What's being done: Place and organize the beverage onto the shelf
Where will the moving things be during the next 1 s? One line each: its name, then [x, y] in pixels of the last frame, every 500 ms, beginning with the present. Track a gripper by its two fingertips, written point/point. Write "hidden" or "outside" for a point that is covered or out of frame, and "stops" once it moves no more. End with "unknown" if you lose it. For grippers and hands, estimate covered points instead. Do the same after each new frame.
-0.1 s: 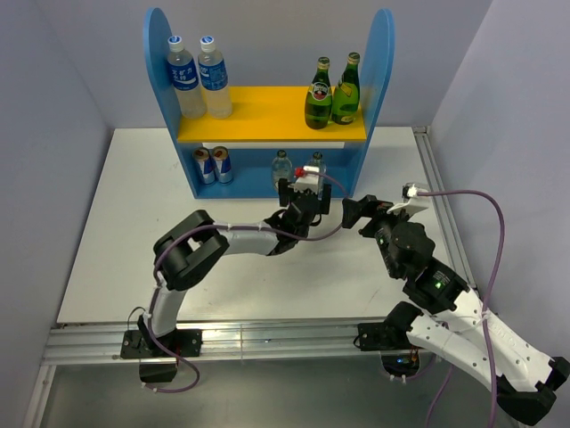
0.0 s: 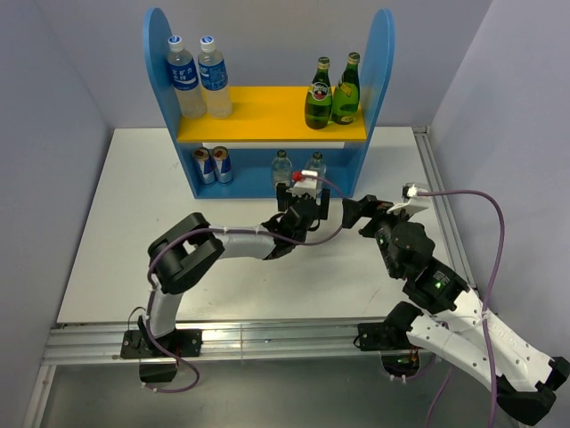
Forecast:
robot's left gripper: [292, 193]/[321, 197] [243, 204]/[278, 207] [185, 176]/[225, 174]
robot's right gripper: [345, 199]/[375, 204] [332, 187]/[364, 191] [345, 155]/[380, 158]

